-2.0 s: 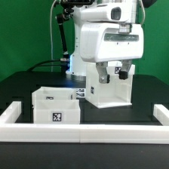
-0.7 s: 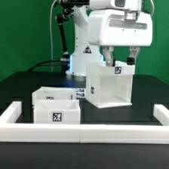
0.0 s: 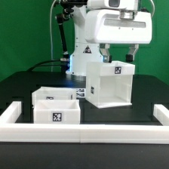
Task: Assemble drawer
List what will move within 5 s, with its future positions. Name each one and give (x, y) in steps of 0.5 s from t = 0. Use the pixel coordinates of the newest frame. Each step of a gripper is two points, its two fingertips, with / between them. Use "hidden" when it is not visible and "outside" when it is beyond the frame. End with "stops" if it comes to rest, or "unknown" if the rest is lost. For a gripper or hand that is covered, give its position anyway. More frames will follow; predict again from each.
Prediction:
white drawer housing: (110, 84) (110, 84) (110, 84) (110, 84) (110, 84) (109, 84) (109, 84) (110, 87) (114, 92) (117, 96) (120, 98)
gripper: (110, 62)/(128, 61) (114, 58)/(130, 57) (115, 60)/(132, 59) (117, 65)/(134, 64) (119, 67)/(133, 65) (125, 66)/(127, 66) (126, 66)/(127, 66) (129, 68)/(130, 68) (134, 72)/(136, 72) (137, 75)/(139, 75) (142, 77)/(144, 77)

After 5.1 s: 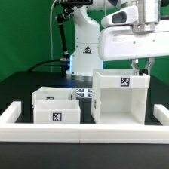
white drawer housing: (120, 98) (121, 97) (122, 96) (123, 96) (130, 96) (137, 99) (143, 102) (145, 104) stops
gripper: (142, 77)/(144, 77) (144, 77)/(146, 77) (143, 78)/(145, 78) (141, 78)/(142, 78) (141, 78)/(142, 78) (144, 80)/(144, 80) (151, 83)/(152, 83) (154, 85)/(155, 85) (154, 86)/(155, 86) (147, 85)/(163, 85) (135, 70)/(158, 65)

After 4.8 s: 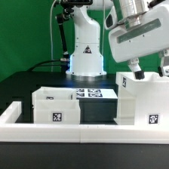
gripper: (142, 79)/(163, 75) (132, 68)/(156, 63) (114, 67)/(144, 63) (103, 69)/(131, 66) (65, 75)/(93, 73) (65, 82)/(92, 79) (57, 97)/(83, 94) (59, 99)/(85, 96) (67, 110)/(92, 107) (63, 116)/(88, 114) (72, 116)/(81, 115)

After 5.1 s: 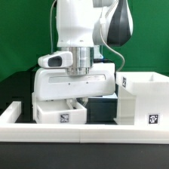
white drawer with knob: (60, 114) (60, 114) (72, 110) (73, 111) (82, 112) (96, 114) (103, 114) (103, 115) (101, 115) (103, 116) (107, 118)
gripper: (75, 115)/(77, 115) (75, 115)/(77, 115) (84, 111)/(85, 110) (83, 111)/(84, 110) (84, 111)/(84, 111) (84, 111)/(84, 110) (92, 112)/(92, 111) (93, 114)/(92, 114) (85, 115)/(85, 114) (93, 115)/(92, 115) (94, 116)/(94, 115)

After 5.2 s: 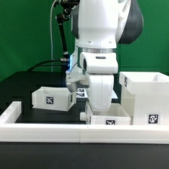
white drawer with knob: (108, 119) (106, 118) (106, 118) (109, 117) (111, 117) (113, 117) (115, 117) (117, 118) stops
gripper: (94, 116)/(94, 116) (93, 117)/(93, 116) (93, 117)/(92, 116) (96, 115)/(96, 115) (96, 115)/(96, 115) (99, 116)/(99, 115) (101, 116)/(101, 116) (102, 117)/(102, 116) (104, 118)/(100, 111) (105, 107)/(99, 99) (88, 115)/(82, 104)

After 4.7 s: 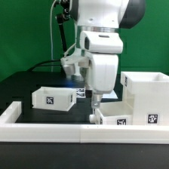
white drawer with knob: (116, 118) (116, 118) (116, 118) (116, 118) (118, 118) (121, 117) (125, 117) (132, 117) (140, 117) (144, 117) (144, 117)
gripper: (96, 107)/(90, 98) (86, 115)/(80, 104) (79, 120)/(74, 108) (93, 122)/(87, 110) (95, 122)/(90, 109) (101, 123)/(99, 111) (104, 123)/(96, 112) (105, 124)/(98, 112) (118, 123)/(110, 112) (121, 123)/(113, 112) (95, 123)/(88, 111)

